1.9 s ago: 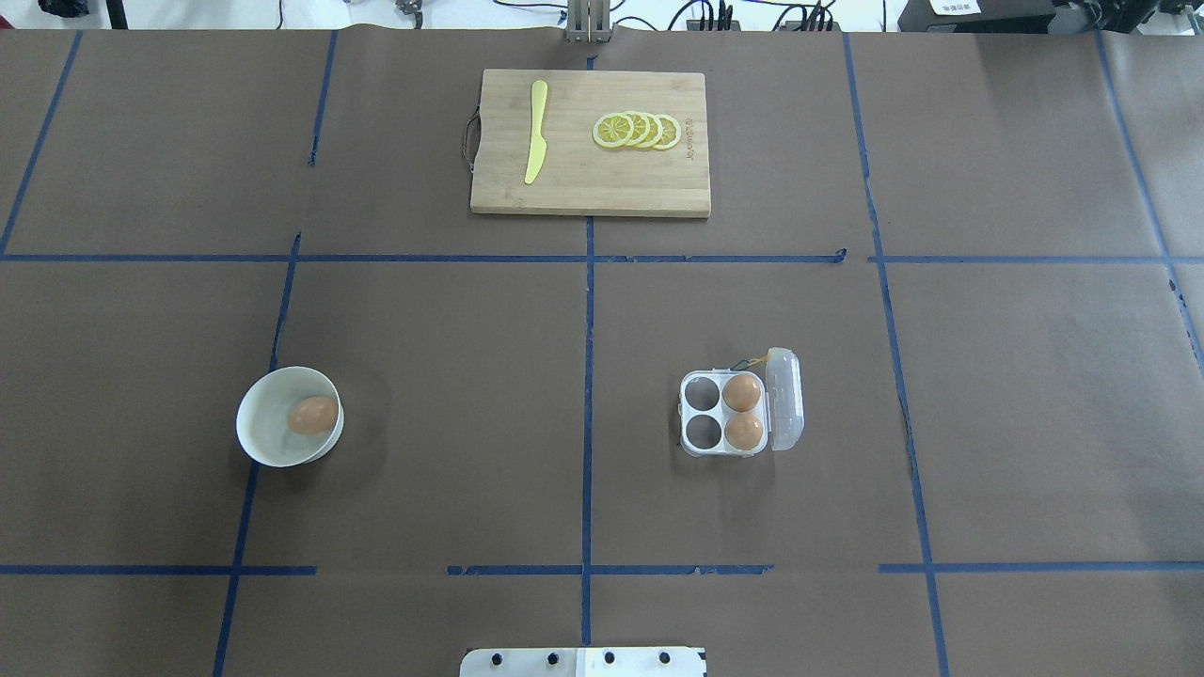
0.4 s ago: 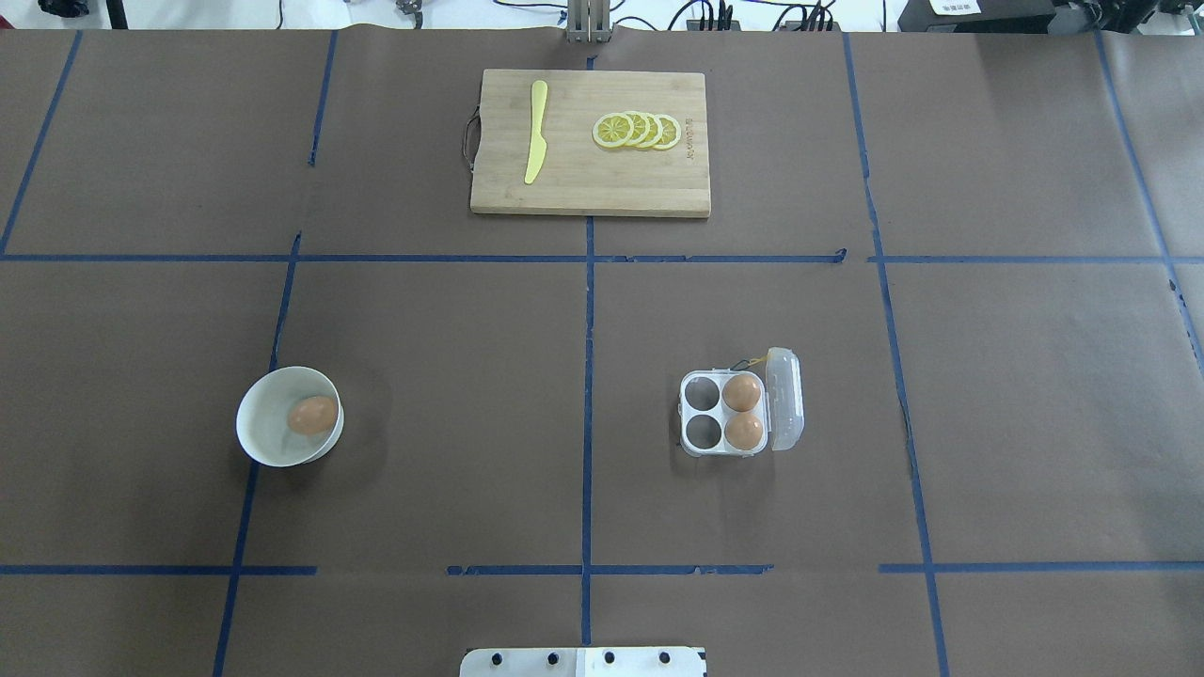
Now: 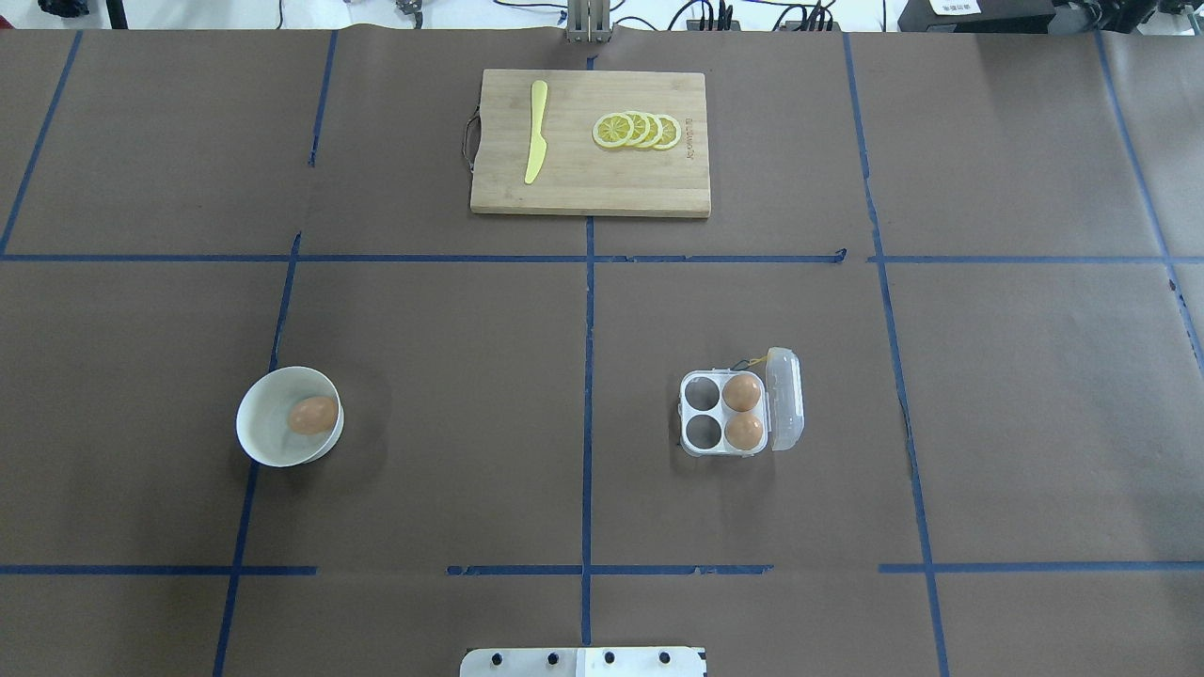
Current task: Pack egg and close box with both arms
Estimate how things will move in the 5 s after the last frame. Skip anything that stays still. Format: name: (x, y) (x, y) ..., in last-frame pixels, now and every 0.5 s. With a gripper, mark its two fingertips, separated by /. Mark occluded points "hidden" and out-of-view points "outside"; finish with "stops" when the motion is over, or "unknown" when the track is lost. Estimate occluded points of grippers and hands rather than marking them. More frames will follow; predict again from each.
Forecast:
robot's left gripper: outside outside outside (110, 372)/(152, 407) (238, 414)/(271, 454) (280, 446)/(307, 484) (278, 424)/(302, 460) (285, 397)/(310, 432) (293, 393)/(318, 428) (300, 392)/(325, 427) (305, 394)/(328, 425)

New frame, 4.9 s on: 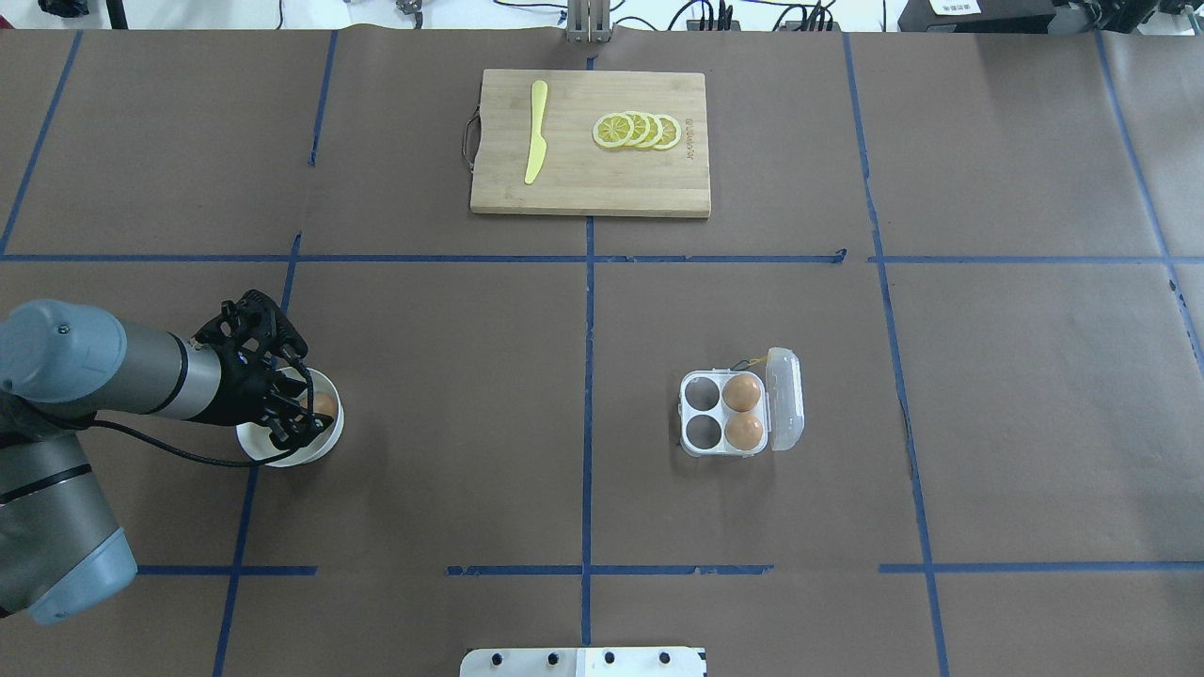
brown egg: (316, 410) (311, 405) (319, 369) (366, 347) (517, 370) (689, 397) (713, 417) (715, 423) (709, 428) stops
robot's left gripper: (304, 393)/(328, 426) (300, 400)/(319, 425) (293, 382)/(313, 408) (340, 329)/(370, 349) (506, 366)/(544, 368) (670, 394)/(708, 387) (697, 415)/(734, 405) (698, 419)/(735, 409) (690, 421)/(740, 408) (688, 420)/(742, 407) (634, 400)/(688, 389)

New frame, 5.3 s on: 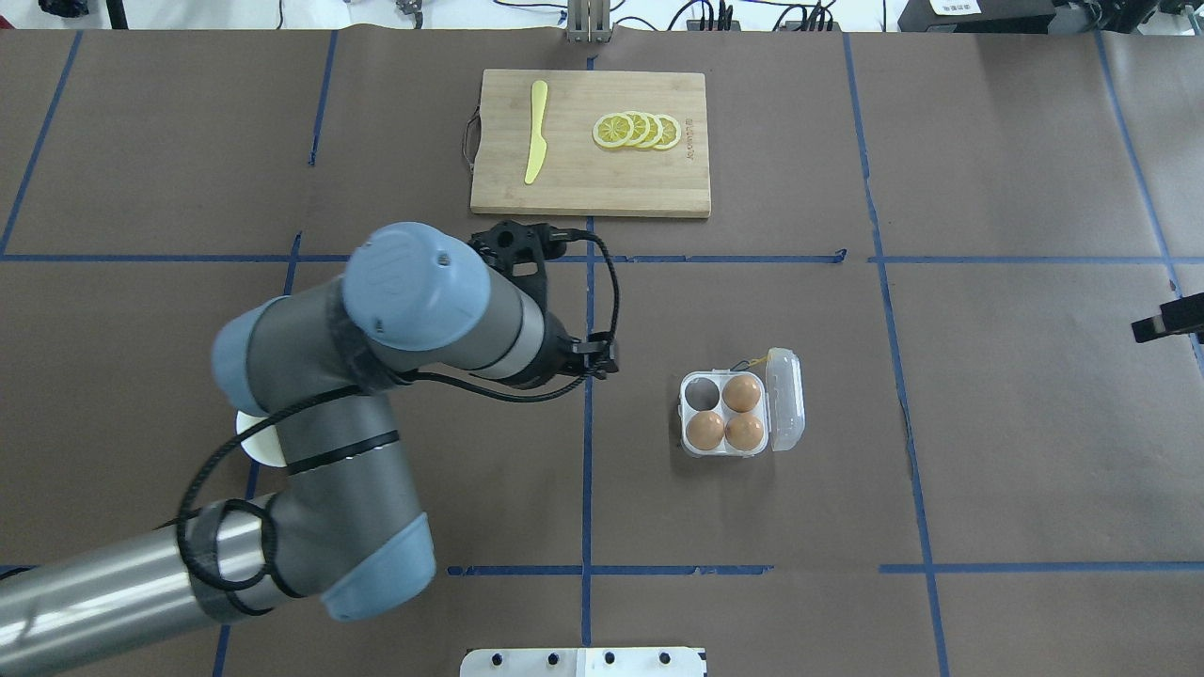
robot's left gripper: (546, 374)/(601, 370) (425, 337)/(479, 338) (381, 314)/(435, 318) (263, 269)/(318, 283) (130, 257)/(184, 281) outside/(12, 298) outside outside outside outside outside
robot's right gripper: (1131, 335)/(1189, 335) (897, 341)/(955, 353) (655, 373)/(722, 392) (583, 347)/(663, 375) (712, 266)/(794, 306) (924, 234)/(1005, 260) (1181, 263)/outside outside outside outside outside

